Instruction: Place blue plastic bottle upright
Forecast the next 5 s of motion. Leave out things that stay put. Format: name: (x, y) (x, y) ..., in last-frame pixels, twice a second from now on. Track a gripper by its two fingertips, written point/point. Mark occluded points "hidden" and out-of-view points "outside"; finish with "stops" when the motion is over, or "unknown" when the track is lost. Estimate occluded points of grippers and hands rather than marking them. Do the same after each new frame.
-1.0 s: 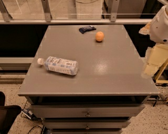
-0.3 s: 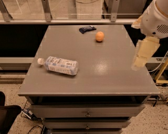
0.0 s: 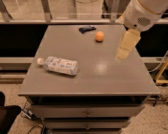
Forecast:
clear plastic bottle with blue and white label: (59, 66) (59, 66) (59, 66) (59, 66) (59, 66) (59, 66) (59, 66) (60, 65) (60, 64) stops
robot gripper with yellow fingers: (118, 60)/(118, 21) (91, 60)/(97, 23) (77, 62)/(86, 27) (68, 66)/(79, 31) (60, 70)/(72, 36) (55, 74)/(71, 43) (54, 76)/(70, 48) (55, 75)/(68, 53) (57, 71)/(65, 57) (57, 70)/(65, 57) (58, 69)/(65, 56)

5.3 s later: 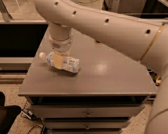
clear plastic bottle with blue and white label: (61, 62) (63, 53) (61, 47) (58, 44) (59, 42) (60, 45) (62, 46) (64, 49) stops
robot gripper with yellow fingers: (58, 69)/(65, 55) (60, 60)/(66, 47) (59, 55)/(64, 43) (57, 52)/(60, 41) (55, 50)/(59, 41) (57, 53)/(60, 43) (59, 56)/(62, 45) (60, 59)/(64, 47) (61, 61)/(65, 49) stops

